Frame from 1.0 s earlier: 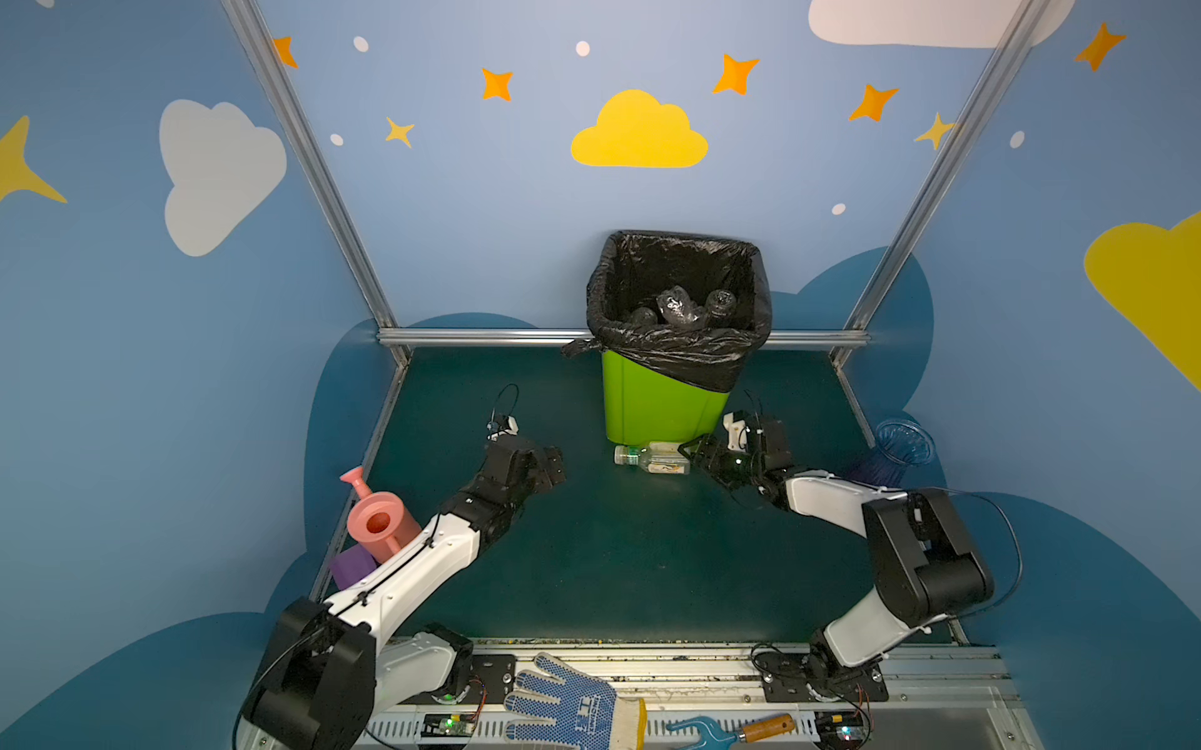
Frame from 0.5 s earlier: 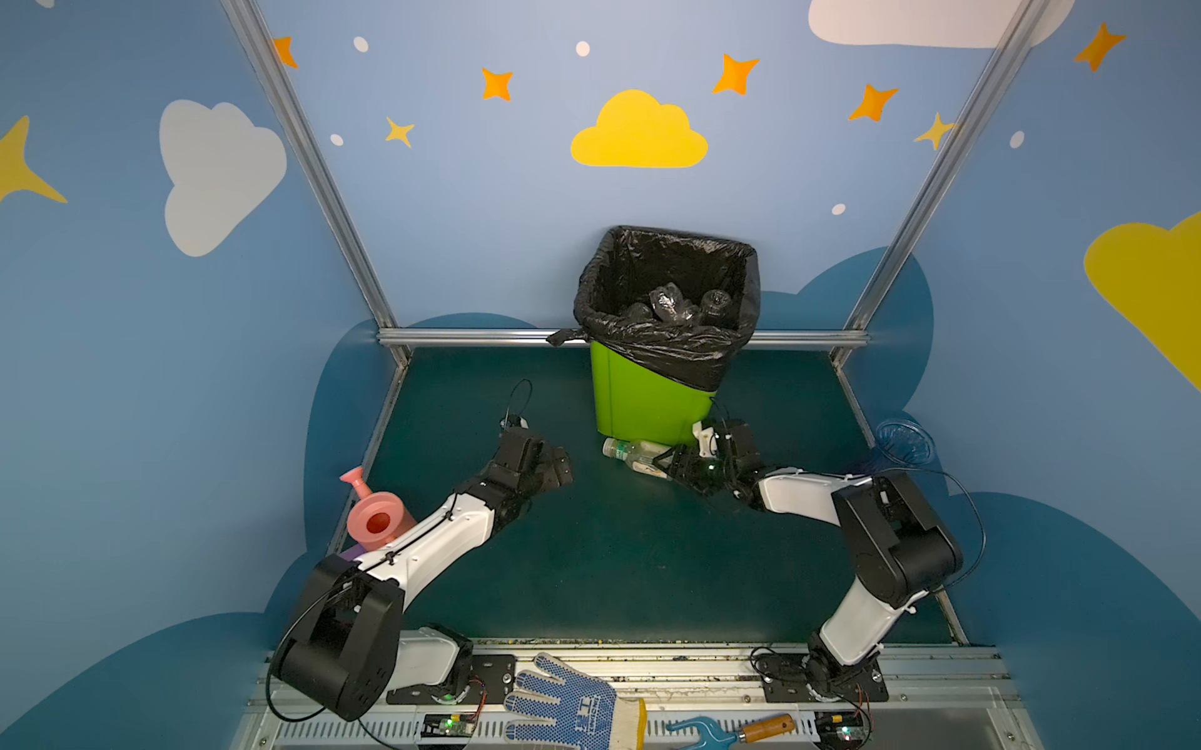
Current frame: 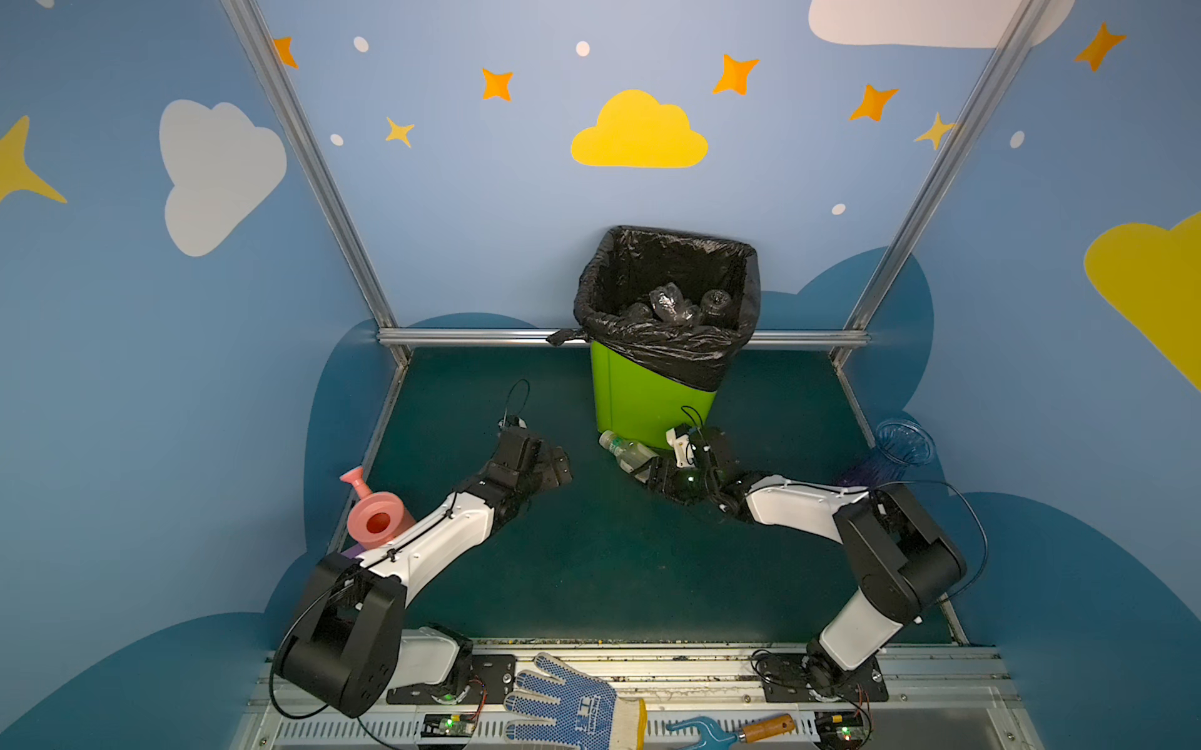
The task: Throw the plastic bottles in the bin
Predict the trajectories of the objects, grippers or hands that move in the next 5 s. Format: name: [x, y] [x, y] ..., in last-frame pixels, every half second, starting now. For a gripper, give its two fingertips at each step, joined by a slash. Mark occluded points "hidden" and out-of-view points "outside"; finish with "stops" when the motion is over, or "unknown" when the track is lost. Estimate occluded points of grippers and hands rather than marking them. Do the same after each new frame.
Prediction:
clear plastic bottle with green label: [632, 457] [629, 459] [627, 461] [625, 471] [658, 505] [666, 513] [663, 514] [662, 473] hidden hidden hidden
left gripper: [570, 478]/[565, 450] [569, 482]/[561, 454] [567, 480]/[559, 452] [565, 478]/[557, 450] [563, 483]/[556, 455] [561, 488]/[554, 462] [558, 489]/[551, 463] stops
right gripper: [634, 476]/[649, 461] [640, 478]/[647, 459] [625, 482]/[627, 459] [631, 502]/[638, 484] [660, 534]/[666, 512] [651, 532]/[690, 522] [649, 525]/[687, 513] [658, 501]/[685, 483] [691, 448]/[706, 420] [728, 389]/[733, 349] [775, 339]/[769, 283]

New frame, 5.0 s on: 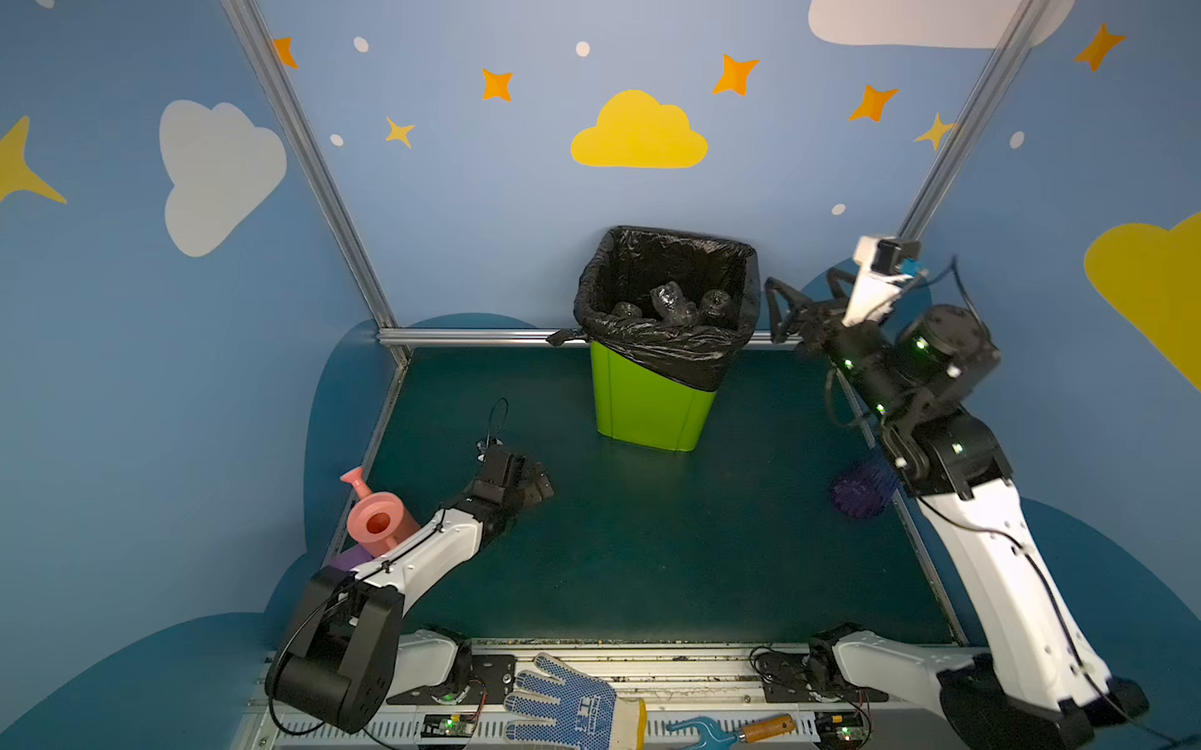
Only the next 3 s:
left gripper: [554, 493]/[542, 467] [541, 487]/[532, 465] [526, 486]/[517, 465] [478, 491]/[468, 470] [445, 494]/[435, 473] [472, 487]/[463, 465] [499, 481]/[490, 457]
right gripper: [775, 339]/[769, 283] [770, 461]/[772, 430] [776, 491]/[778, 466] [766, 484]/[767, 459] [758, 478]/[758, 454] stops

